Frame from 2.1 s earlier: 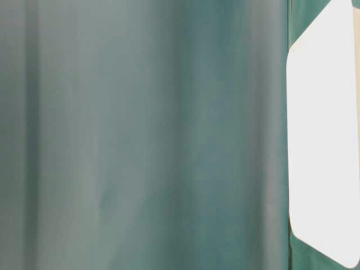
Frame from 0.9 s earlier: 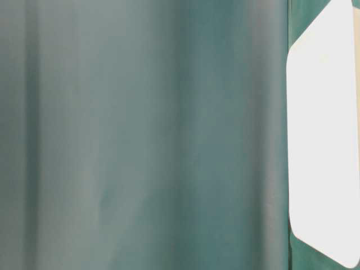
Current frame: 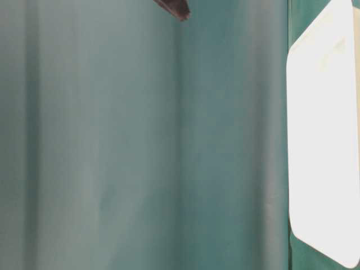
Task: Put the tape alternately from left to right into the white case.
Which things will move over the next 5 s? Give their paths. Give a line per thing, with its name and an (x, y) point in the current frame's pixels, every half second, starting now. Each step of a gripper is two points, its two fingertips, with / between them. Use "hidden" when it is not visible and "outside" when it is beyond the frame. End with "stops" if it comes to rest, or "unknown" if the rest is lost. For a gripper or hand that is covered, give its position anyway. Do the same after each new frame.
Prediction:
left gripper: (186, 18)/(200, 0) (242, 41)/(260, 21) (263, 50)/(283, 29) (274, 55)/(297, 35) (285, 60)/(311, 41) (317, 63)/(345, 40) (344, 89)/(359, 69) (359, 111)/(359, 93) (359, 116)/(359, 98) (359, 114)/(359, 96) (359, 116)/(359, 101)

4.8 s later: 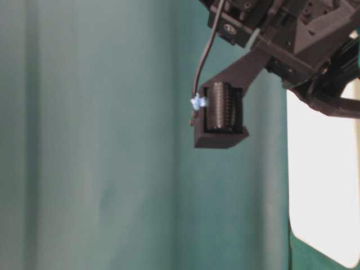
blue tape roll: hidden hidden hidden hidden (325, 135) (299, 141) (299, 140) (299, 140) (309, 140) (319, 140) (323, 140)
left gripper: (359, 114)/(359, 97) (359, 118)/(359, 106) (359, 123)/(359, 115) (353, 125)/(359, 120) (315, 135)/(347, 132) (292, 143)/(318, 143) (293, 145)/(316, 147) (295, 147)/(313, 150) (301, 148)/(317, 151) (307, 149)/(320, 151) (302, 155)/(313, 157)

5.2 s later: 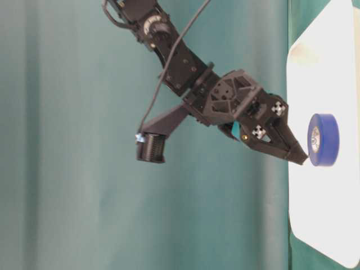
left gripper: (296, 159)/(306, 161) (290, 157)/(311, 159) (309, 139)/(336, 134) (323, 118)/(352, 107) (328, 110)/(357, 98) (328, 111)/(357, 99) (331, 109)/(359, 96) (334, 106)/(359, 93) stops

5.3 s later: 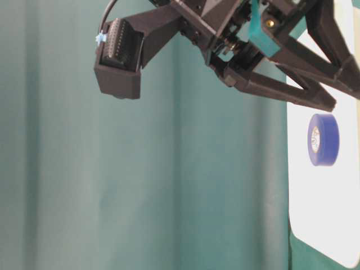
yellow tape roll: hidden hidden (339, 269) (315, 257) (311, 214) (322, 199) (337, 194) (343, 192) stops
right gripper: outside outside outside (290, 249)/(307, 255) (288, 207)/(305, 209) (299, 193)/(316, 195) (297, 192)/(321, 195) (296, 195)/(323, 202) (294, 200)/(323, 212) (301, 218)/(332, 228) (312, 243)/(345, 247)

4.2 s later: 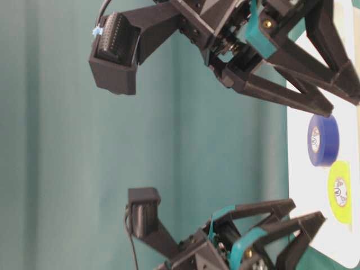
left gripper: (331, 112)/(359, 100) (331, 112)/(359, 100) (331, 112)/(359, 100) (340, 109)/(359, 94) (359, 87)/(359, 66) (359, 64)/(359, 42) (359, 45)/(359, 20) (359, 39)/(359, 14) (359, 37)/(359, 17) (359, 40)/(359, 29) (359, 56)/(359, 45)
right gripper: (294, 202)/(323, 216) (305, 228)/(337, 235) (317, 253)/(350, 255) (318, 254)/(352, 256) (318, 255)/(352, 257) (319, 256)/(353, 258) (319, 256)/(353, 258) (320, 257)/(353, 258) (320, 257)/(354, 259) (321, 258)/(355, 260) (322, 259)/(356, 261)

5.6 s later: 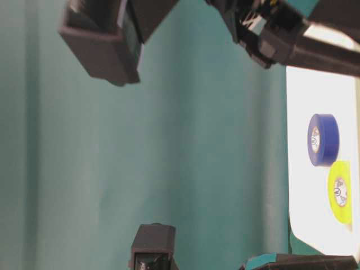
black tape roll: hidden (355, 72) (326, 69) (312, 64) (312, 66) (313, 66) (341, 68) stops
left gripper: (359, 78)/(359, 66) (331, 86)/(354, 82) (301, 74)/(319, 75) (290, 66)/(306, 69) (290, 68)/(307, 71) (290, 67)/(307, 70) (294, 66)/(313, 70) (293, 69)/(313, 72) (301, 74)/(326, 71) (322, 77)/(354, 62) (329, 74)/(359, 57)

